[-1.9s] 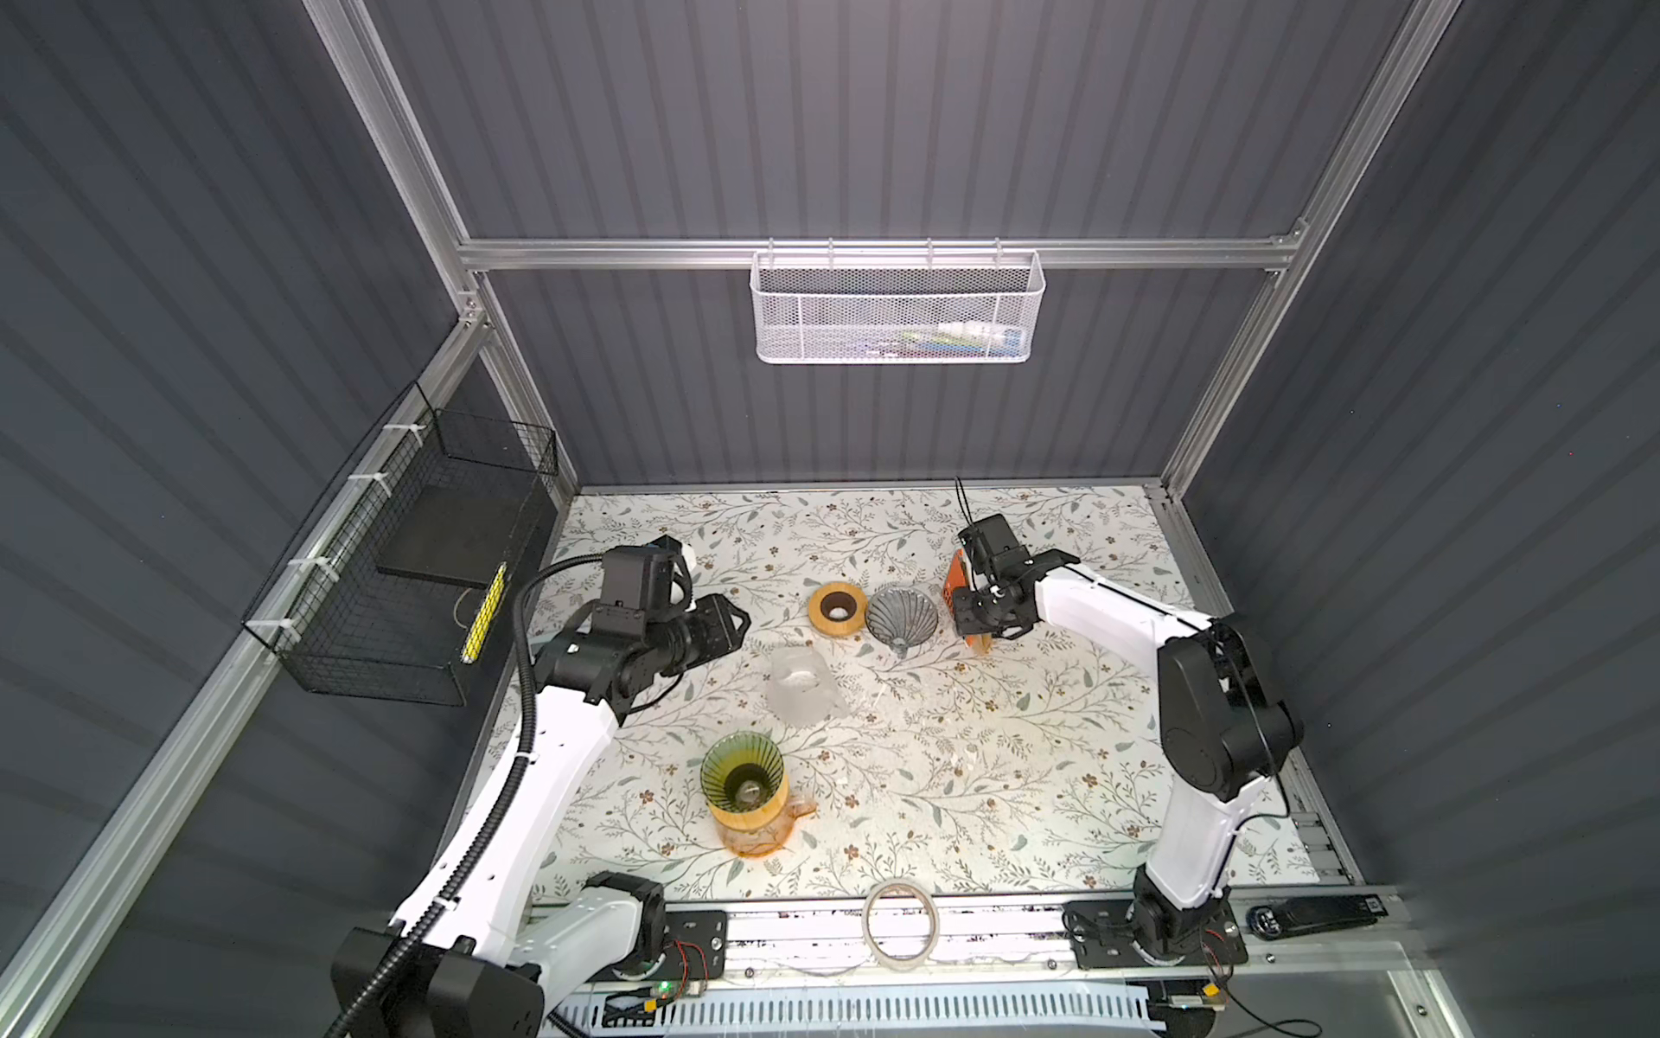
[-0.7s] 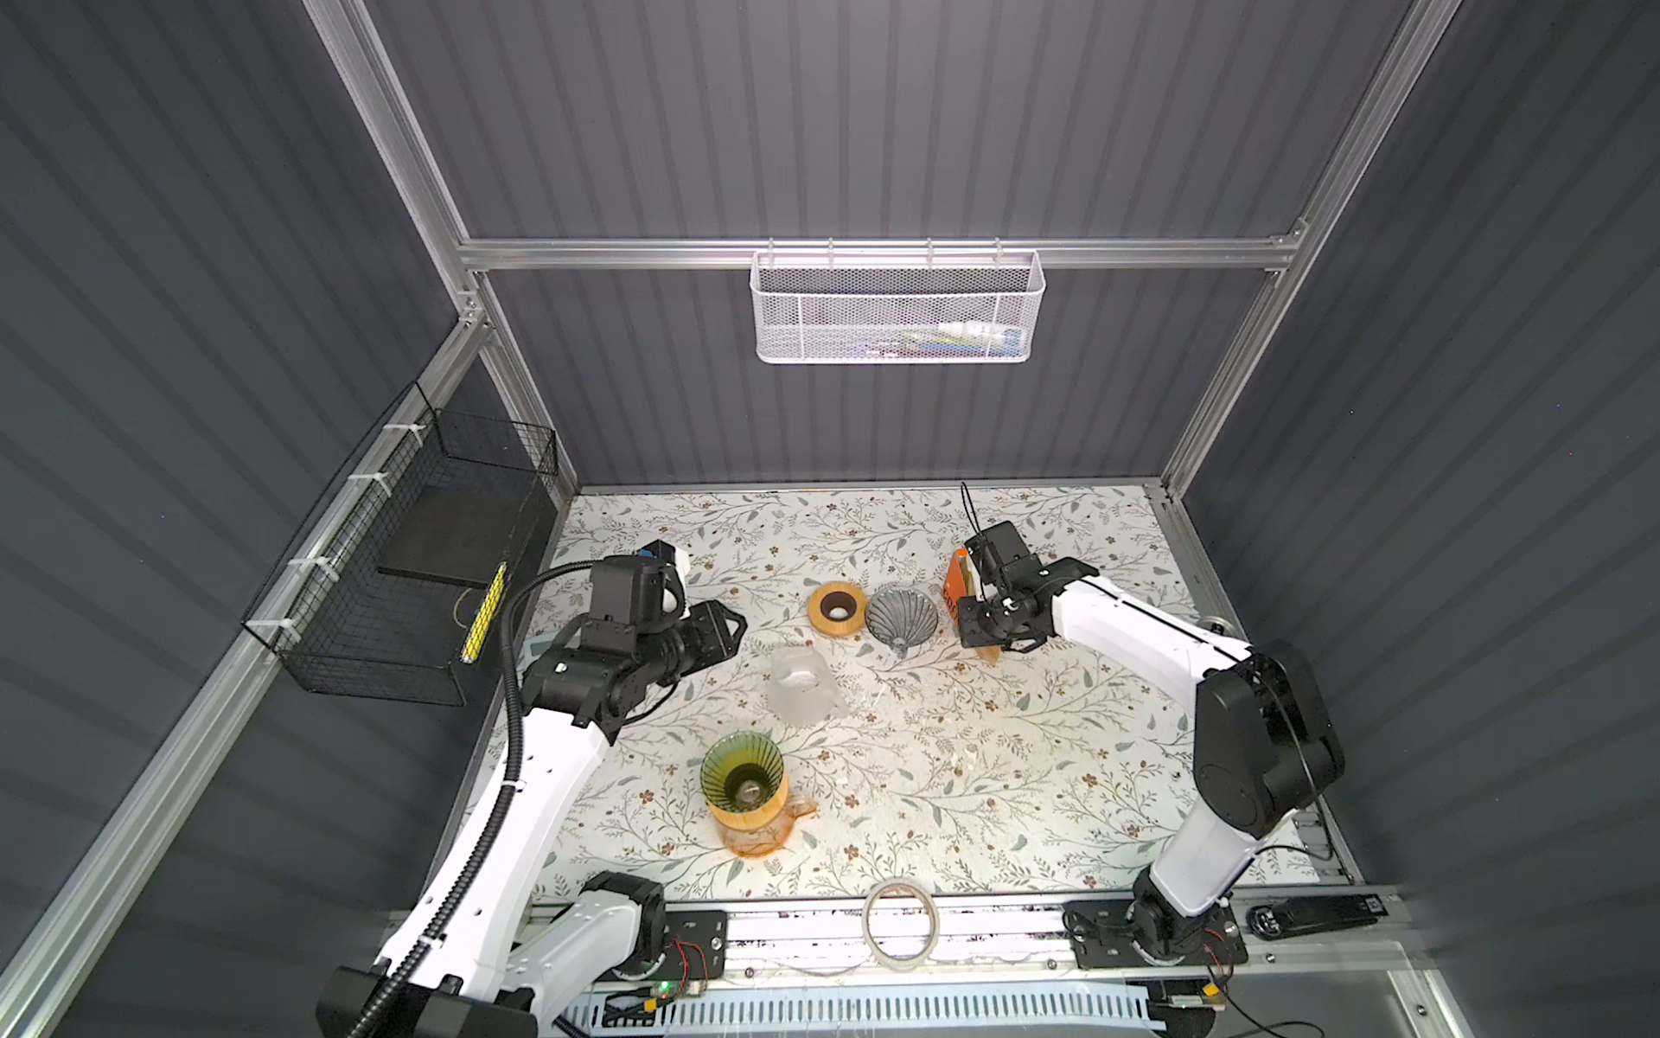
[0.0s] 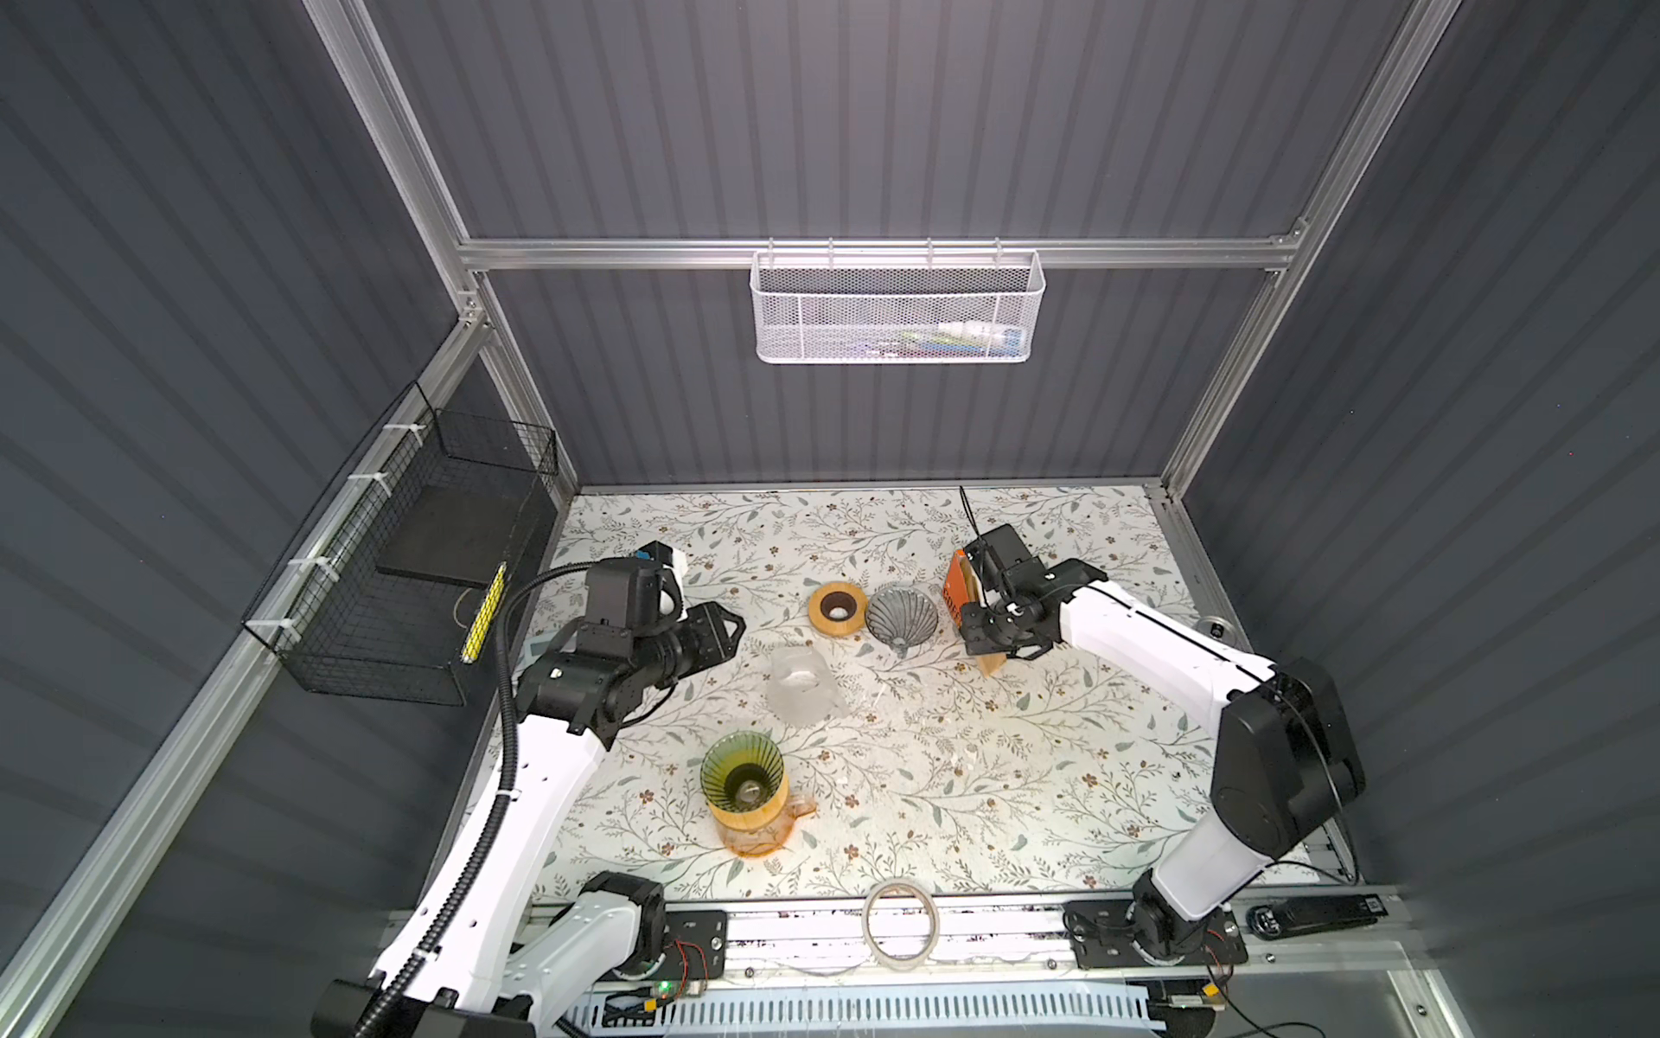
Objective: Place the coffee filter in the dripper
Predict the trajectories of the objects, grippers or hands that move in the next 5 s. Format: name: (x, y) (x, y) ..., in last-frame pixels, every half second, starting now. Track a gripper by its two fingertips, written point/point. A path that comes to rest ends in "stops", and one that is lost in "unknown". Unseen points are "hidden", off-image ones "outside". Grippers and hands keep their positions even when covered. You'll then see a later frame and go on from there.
brown paper coffee filter: (983, 625) (949, 629) (884, 647) (791, 703) (763, 748) (752, 760) stops
robot's left gripper: (719, 633)/(742, 624) (715, 637)/(739, 627) (678, 667)/(706, 656) (627, 720)/(662, 708) (613, 752)/(650, 740) (615, 758)/(652, 746) (623, 755)/(659, 744) (648, 750)/(682, 740) (681, 755)/(711, 746) (708, 730)/(730, 723) (722, 743)/(738, 737)
robot's right gripper: (981, 636)/(983, 636) (970, 645)/(971, 644) (900, 639)/(901, 638) (802, 721)/(803, 720) (781, 763)/(782, 761) (764, 765)/(766, 763) (753, 781)/(760, 768) (734, 798)/(743, 783) (738, 800)/(747, 787) (778, 748)/(788, 738) (759, 732)/(768, 724)

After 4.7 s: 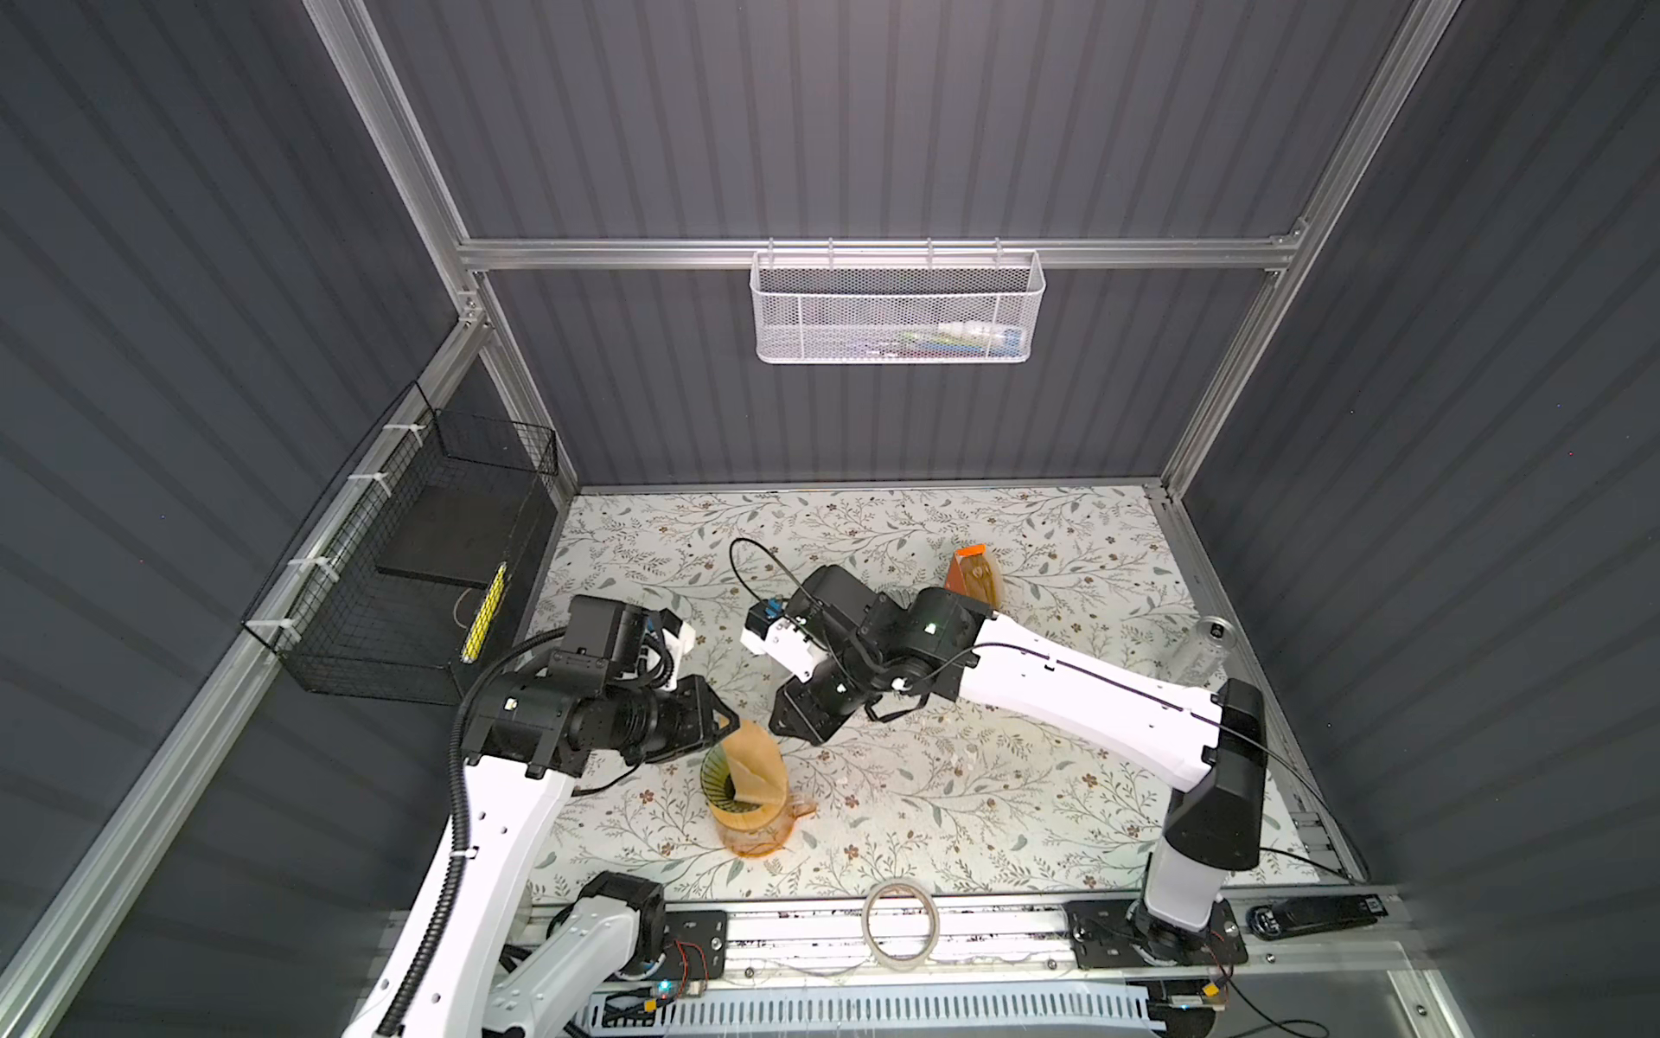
robot's left gripper: (718, 728)/(736, 722) (718, 754)/(734, 749) (713, 766)/(729, 761) (713, 778)/(728, 774) (709, 789)/(725, 784) (705, 790)/(725, 783) (703, 789)/(724, 783) (703, 788)/(725, 780) (704, 772)/(725, 765) (703, 762)/(719, 757) (718, 745)/(730, 741)

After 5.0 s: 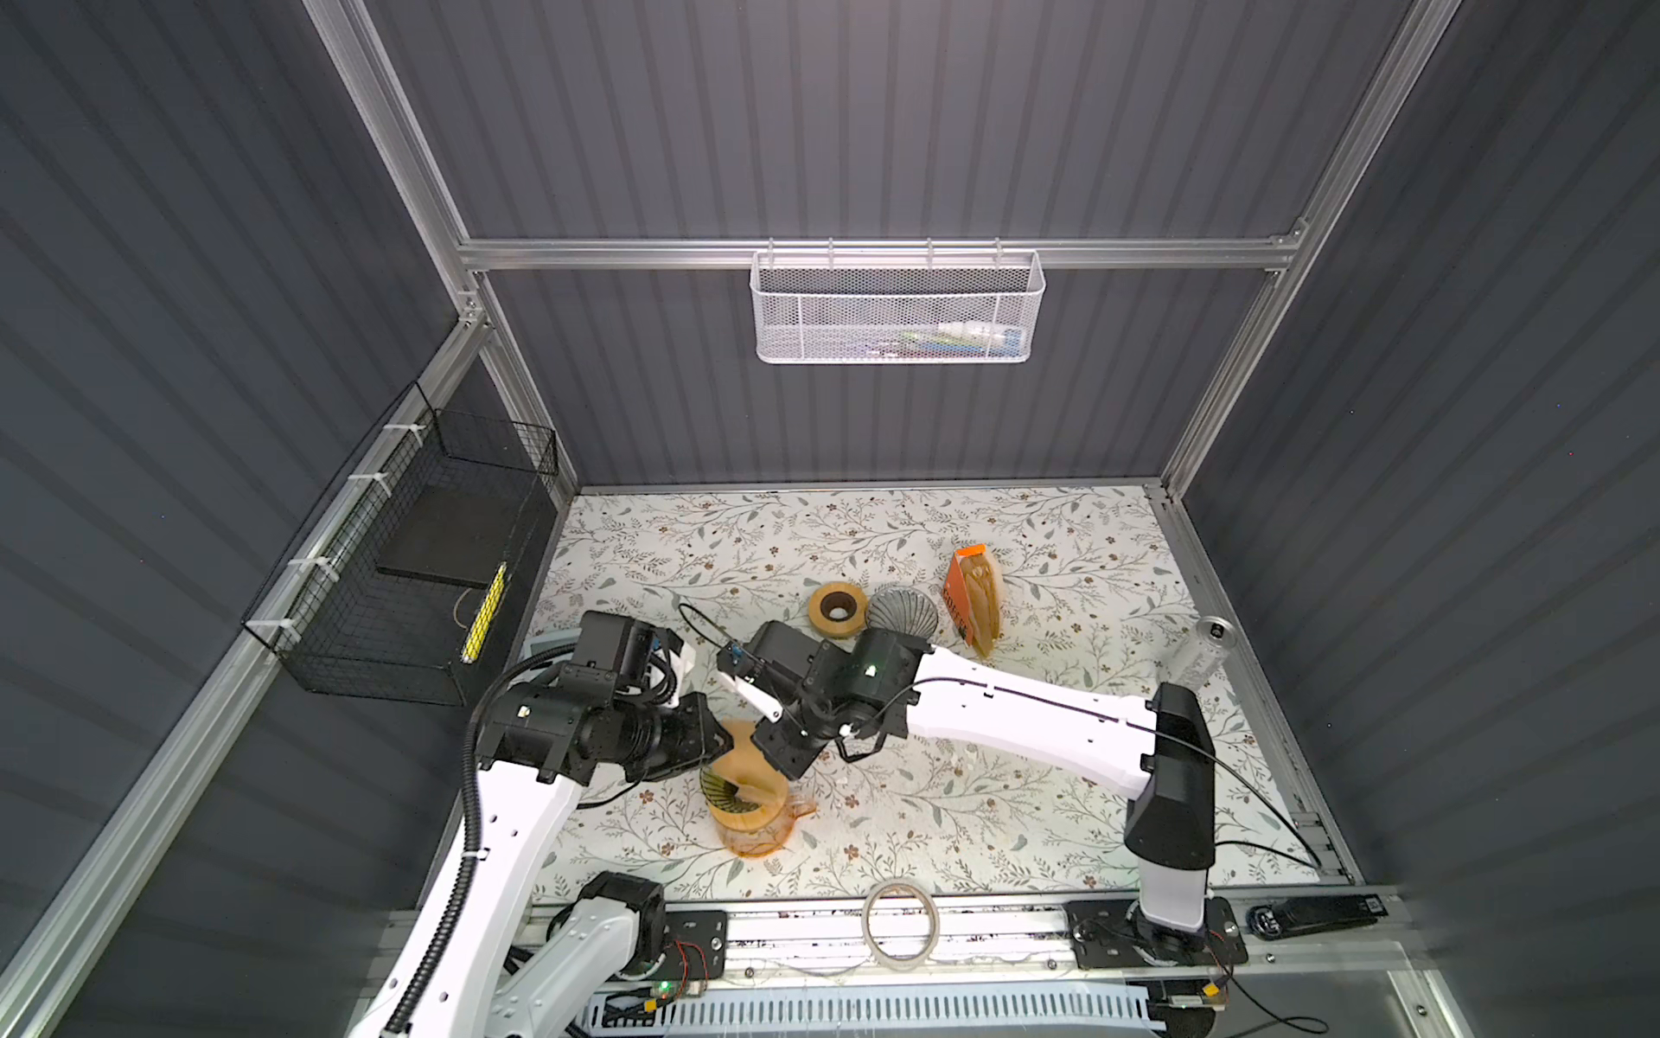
robot's left gripper: (719, 746)/(731, 742) (717, 770)/(728, 766) (716, 779)/(727, 775) (715, 779)/(726, 775) (716, 768)/(727, 764) (716, 766)/(727, 762) (723, 767)/(734, 763) (721, 776)/(732, 772) (732, 776)/(742, 772) (736, 792)/(747, 788) (737, 804)/(748, 800)

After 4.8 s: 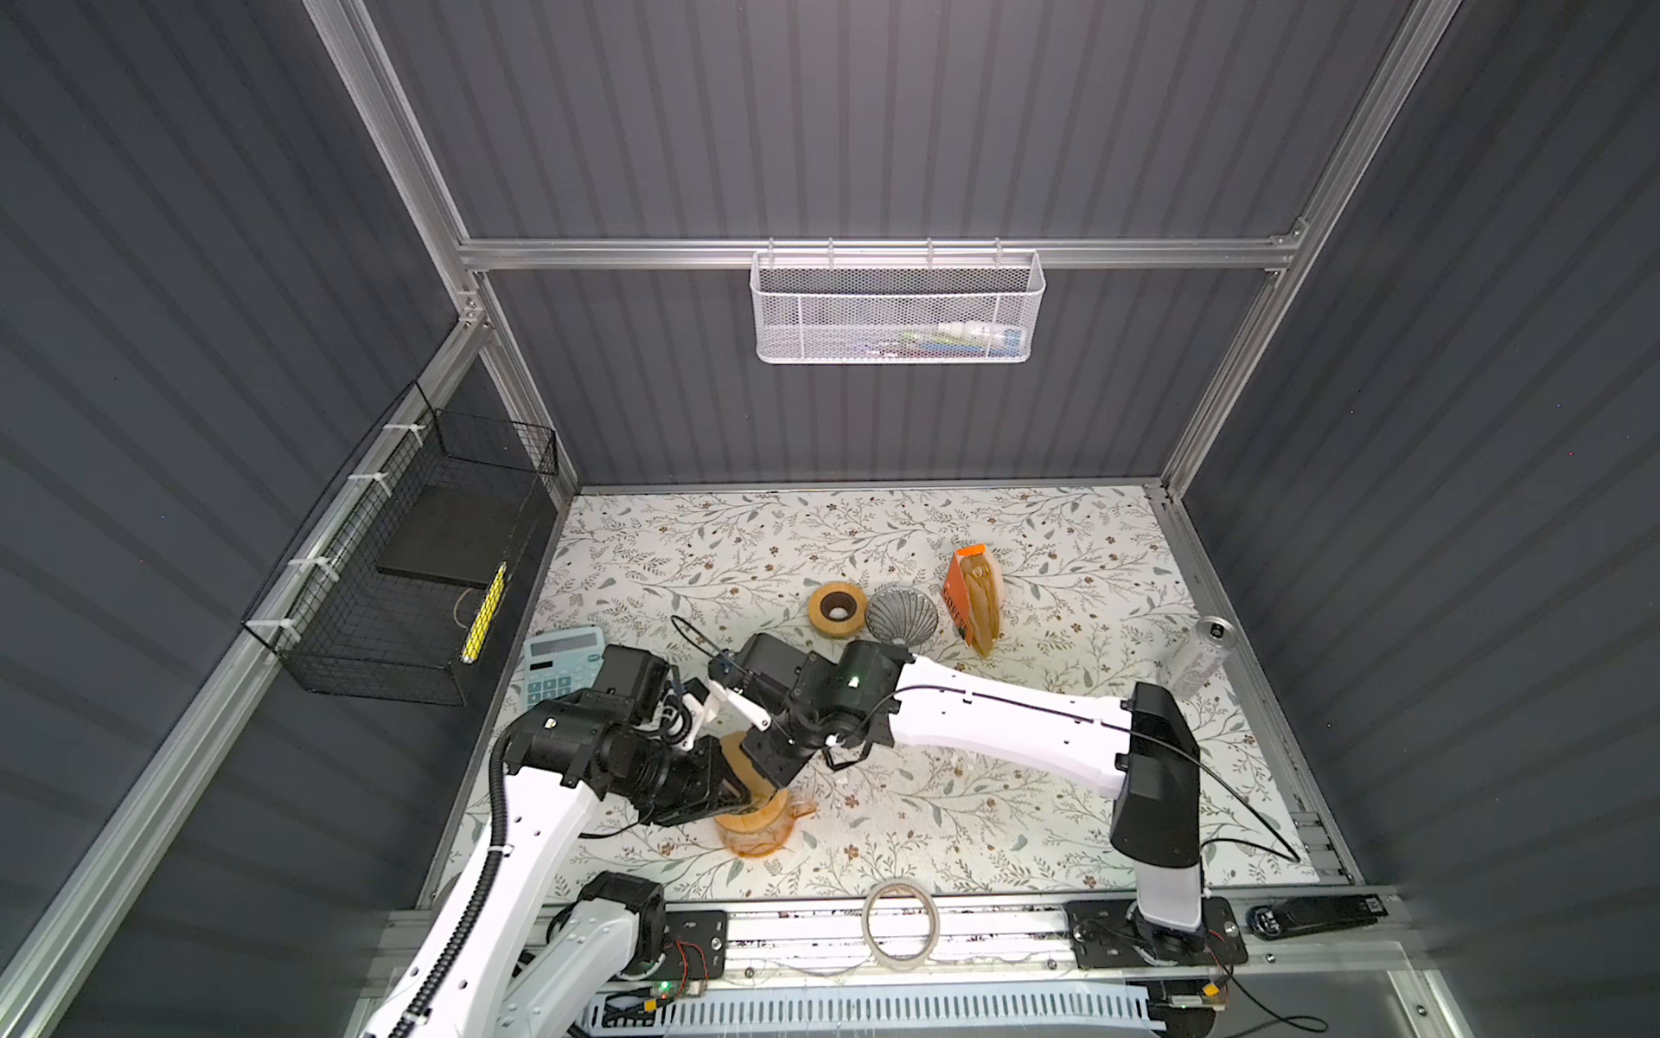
robot's left gripper: (737, 802)/(748, 798) (736, 806)/(747, 802) (735, 794)/(748, 790) (735, 788)/(747, 784) (727, 763)/(740, 759) (722, 763)/(734, 759) (715, 773)/(727, 769) (713, 786)/(725, 782) stops
robot's right gripper: (757, 758)/(761, 754) (756, 758)/(761, 752) (754, 760)/(764, 749) (752, 753)/(767, 737) (751, 734)/(768, 716) (765, 727)/(774, 719) (760, 741)/(771, 731) (760, 743)/(766, 738) (762, 743)/(764, 741) stops

